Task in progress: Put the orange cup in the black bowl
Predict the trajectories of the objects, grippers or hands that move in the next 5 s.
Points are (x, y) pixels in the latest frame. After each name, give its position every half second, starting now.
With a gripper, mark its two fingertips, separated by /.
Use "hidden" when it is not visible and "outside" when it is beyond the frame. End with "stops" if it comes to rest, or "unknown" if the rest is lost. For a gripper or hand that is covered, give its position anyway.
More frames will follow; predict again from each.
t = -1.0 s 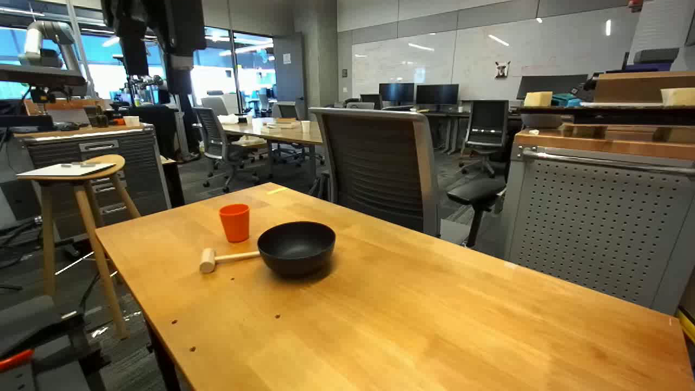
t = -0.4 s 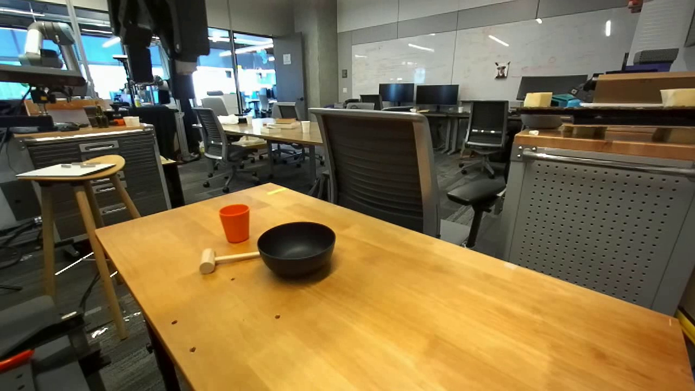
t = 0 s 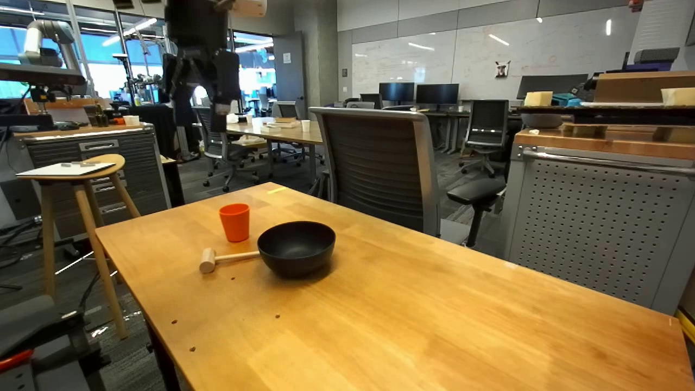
orange cup: (235, 223) (235, 223) (235, 223) (235, 223) (235, 223) (242, 219) (263, 208) (285, 198) (295, 199) (290, 217) (284, 236)
gripper: (218, 131)/(184, 127) (248, 165)/(217, 166) (259, 188)/(230, 187) (261, 207)/(233, 203) (255, 221)/(235, 215) (250, 222)/(246, 221) (266, 204)/(264, 204) (307, 177)/(306, 177) (296, 201)/(295, 200) (282, 234)/(281, 233) (290, 250)/(287, 248)

